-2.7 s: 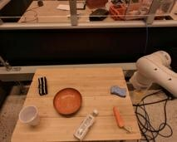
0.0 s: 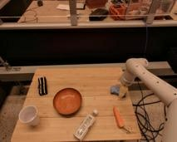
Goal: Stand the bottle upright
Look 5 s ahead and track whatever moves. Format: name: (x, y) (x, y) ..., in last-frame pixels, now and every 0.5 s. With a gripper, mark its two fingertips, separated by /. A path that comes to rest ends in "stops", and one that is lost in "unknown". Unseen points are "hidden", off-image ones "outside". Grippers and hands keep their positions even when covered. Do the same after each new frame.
white plastic bottle: (85, 126) (85, 126) (85, 126) (85, 126) (85, 126) (86, 125) (87, 123) (88, 122) (90, 120) (91, 118) (92, 117)
robot's right gripper: (120, 96)/(118, 82) (119, 101)/(114, 86) (120, 115)/(110, 96) (107, 124)/(93, 106) (102, 127)/(87, 112) (100, 130)/(84, 117) (99, 131)/(82, 118) (98, 131)/(82, 117) (98, 131)/(81, 117) (94, 130)/(82, 120) (93, 129)/(83, 120)

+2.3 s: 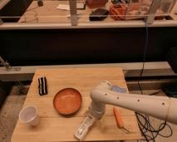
white plastic bottle: (85, 126) (87, 124) (88, 122) (89, 121) (90, 119) (91, 117) (93, 116) (94, 114) (95, 112) (96, 111) (97, 109)
robot's right gripper: (101, 129)/(85, 116) (99, 131)/(82, 118) (99, 131)/(82, 117) (98, 131)/(82, 118) (95, 131)/(82, 119) (95, 131)/(81, 119) (92, 120)/(88, 116) (94, 111)/(93, 109) (99, 105)/(98, 104) (102, 105)/(98, 101) (105, 107)/(95, 98)

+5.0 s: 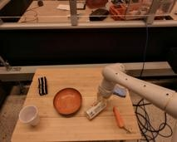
robot's right gripper: (105, 107)/(95, 98) (105, 102)/(99, 96) (108, 103)/(100, 94) (108, 103)/(96, 91) (108, 111)/(96, 97) (106, 115)/(94, 101) (103, 115)/(93, 102) (98, 113)/(95, 109) (95, 110)/(94, 108) (99, 109)/(98, 108) (99, 109)/(99, 108)

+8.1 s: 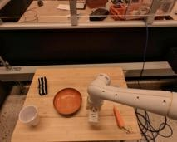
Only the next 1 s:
white plastic bottle: (94, 110) (99, 101) (104, 91)
robot's right gripper: (93, 110)/(92, 109) (95, 108)/(94, 107) (101, 92)/(100, 92)

